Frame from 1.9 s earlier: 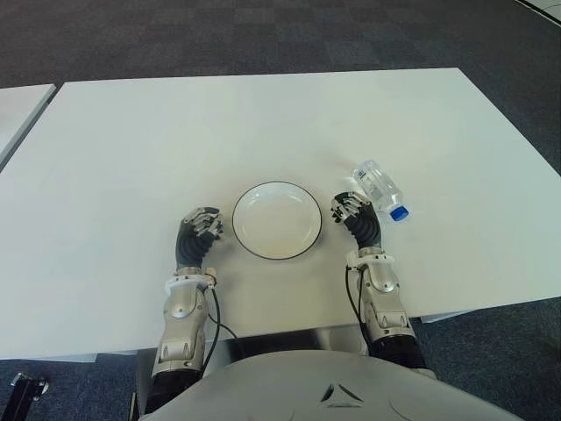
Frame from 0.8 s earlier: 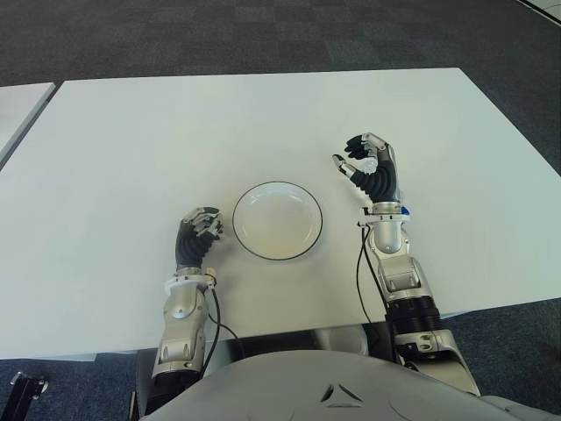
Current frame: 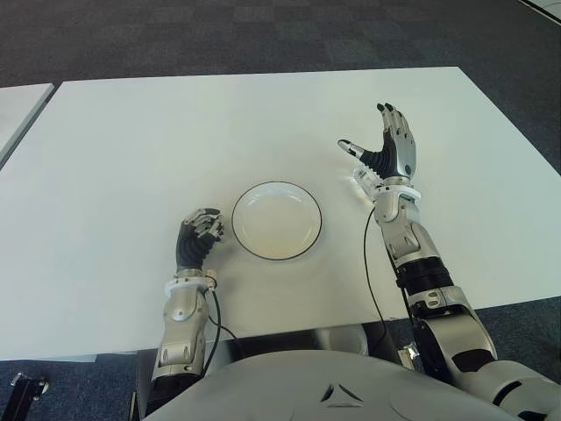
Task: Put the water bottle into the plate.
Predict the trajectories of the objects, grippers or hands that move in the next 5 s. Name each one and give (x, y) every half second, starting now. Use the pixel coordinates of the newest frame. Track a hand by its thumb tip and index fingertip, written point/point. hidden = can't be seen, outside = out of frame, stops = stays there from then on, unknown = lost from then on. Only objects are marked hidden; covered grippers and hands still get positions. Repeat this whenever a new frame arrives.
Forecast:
clear water bottle with blue cap: (380, 189) (380, 189) (382, 189) (384, 189) (388, 190) (400, 192) (411, 193) (416, 192) (419, 192) (417, 188) (409, 182)
right robot hand: (339, 142)/(379, 105) (344, 142)/(378, 122) (346, 151)/(380, 133) (348, 160)/(383, 144) (351, 169)/(387, 154) (360, 178)/(398, 161) (373, 184)/(411, 166) (377, 185)/(416, 165) (380, 186)/(420, 165) (377, 178)/(417, 160) (372, 168)/(406, 152)

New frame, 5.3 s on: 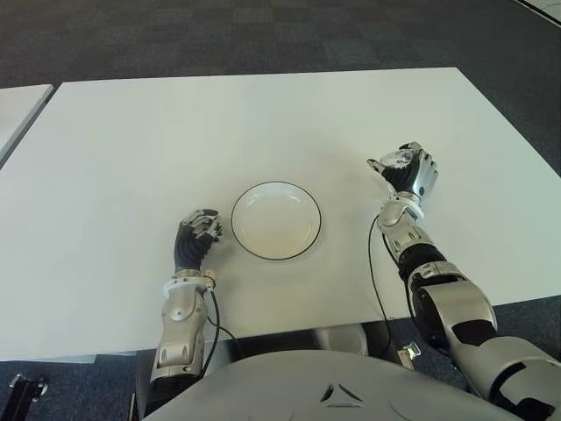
clear water bottle with blue cap: (404, 179) (374, 165) (338, 166) (304, 181) (286, 202) (294, 215) (299, 219) stops
right robot hand: (368, 161)/(400, 147) (336, 152)/(366, 132) (299, 165)/(320, 132) (269, 196)/(277, 153) (258, 226)/(252, 183) (265, 242)/(260, 204) (270, 249)/(262, 211) (270, 250)/(254, 206) (269, 251)/(248, 202) (267, 250)/(244, 203) (247, 240)/(231, 189)

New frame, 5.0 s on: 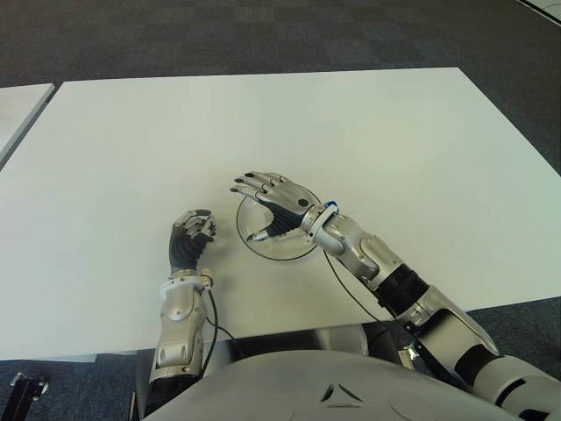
right robot hand: (247, 240)/(231, 189) (260, 223)/(255, 156) (287, 198)/(306, 132) (317, 184)/(357, 137) (330, 185)/(367, 153) (333, 190)/(359, 169) (332, 192)/(349, 182) (335, 189)/(348, 185) (338, 188)/(349, 186) (338, 189)/(348, 186) (337, 191)/(345, 189)

